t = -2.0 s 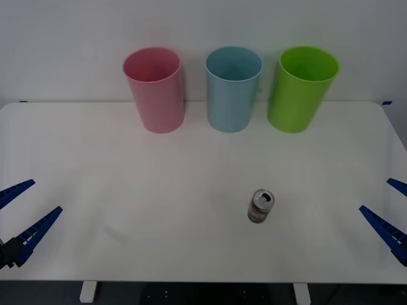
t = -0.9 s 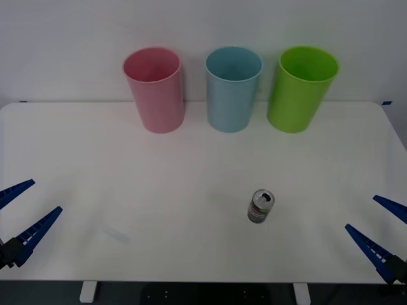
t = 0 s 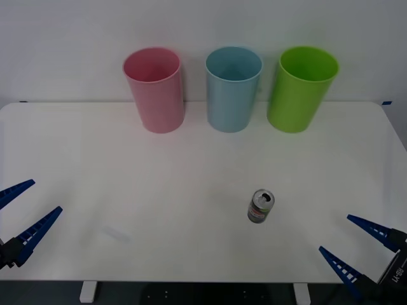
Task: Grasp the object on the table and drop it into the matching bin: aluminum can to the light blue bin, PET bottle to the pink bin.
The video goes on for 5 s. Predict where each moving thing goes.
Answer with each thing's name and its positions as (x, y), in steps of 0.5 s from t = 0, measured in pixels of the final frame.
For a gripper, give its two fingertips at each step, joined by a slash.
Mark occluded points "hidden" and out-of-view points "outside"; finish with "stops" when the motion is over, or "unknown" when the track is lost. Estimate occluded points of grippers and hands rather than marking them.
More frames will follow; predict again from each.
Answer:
black aluminum soda can: (261, 206) (261, 206) (261, 206) (261, 206) (261, 206) (261, 206) (261, 206) (259, 206) (257, 205) (254, 201) (252, 180)
robot's right gripper: (323, 248)/(348, 219) (298, 248)/(324, 220) (279, 243)/(304, 217) (261, 231)/(288, 208) (250, 225)/(279, 203) (243, 217)/(272, 196) (237, 211)/(267, 191) (236, 211)/(266, 192) (244, 206)/(258, 197) (245, 197)/(247, 195) (242, 174)/(244, 172)

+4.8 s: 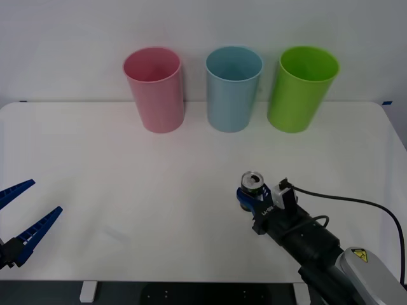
black aluminum soda can: (251, 191) (255, 164) (263, 137) (271, 109) (267, 86) (262, 62) (257, 46) (251, 36) (243, 34) (238, 34) hidden
robot's right gripper: (242, 186)/(244, 185) (242, 157)/(244, 156) (250, 130)/(252, 129) (259, 103)/(261, 101) (255, 79)/(257, 78) (250, 56)/(252, 55) (249, 35)/(251, 35) (242, 29)/(245, 29) (231, 27)/(234, 27) (230, 28)/(232, 27) (218, 30)/(246, 23)

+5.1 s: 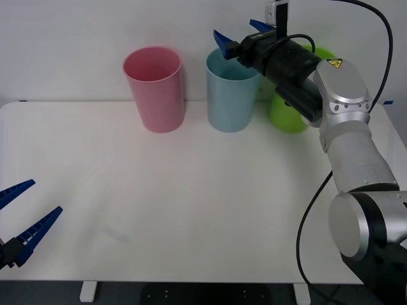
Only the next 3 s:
robot's right gripper: (216, 31)/(249, 22) (221, 31)/(253, 23) (226, 42)/(256, 32) (234, 63)/(264, 48) (250, 94)/(276, 72) (273, 132)/(297, 102) (306, 163)/(332, 130)

